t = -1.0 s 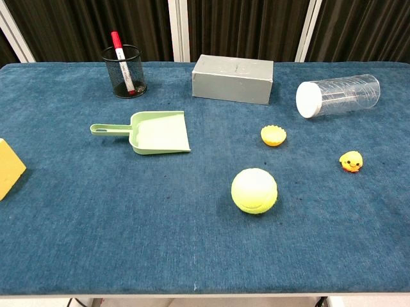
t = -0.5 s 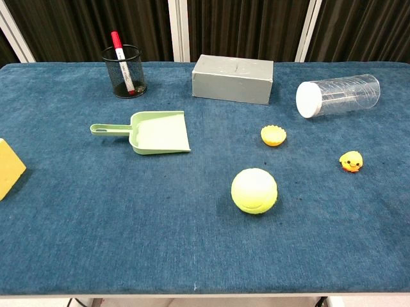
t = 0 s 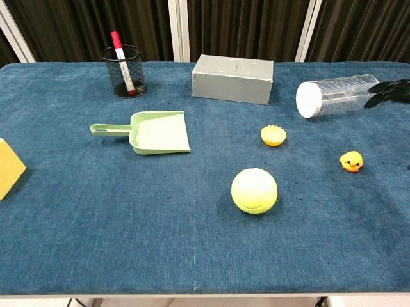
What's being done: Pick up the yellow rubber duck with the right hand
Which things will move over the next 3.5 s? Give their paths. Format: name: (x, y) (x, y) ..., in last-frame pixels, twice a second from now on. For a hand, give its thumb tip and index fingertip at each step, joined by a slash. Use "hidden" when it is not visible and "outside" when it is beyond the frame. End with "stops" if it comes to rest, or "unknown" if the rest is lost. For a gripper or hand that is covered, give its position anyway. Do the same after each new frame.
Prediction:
yellow rubber duck: (351, 161) (351, 161) (351, 161) (350, 153) (316, 122) (277, 125) (274, 131) (274, 131)
five-fingered robot hand: (409, 168)/(366, 107) (366, 173)/(340, 143) (357, 171)/(340, 152) (355, 162)/(341, 146) (322, 132)/(308, 116) (283, 133)/(270, 119) (283, 129)/(262, 111) (349, 91)/(324, 58)

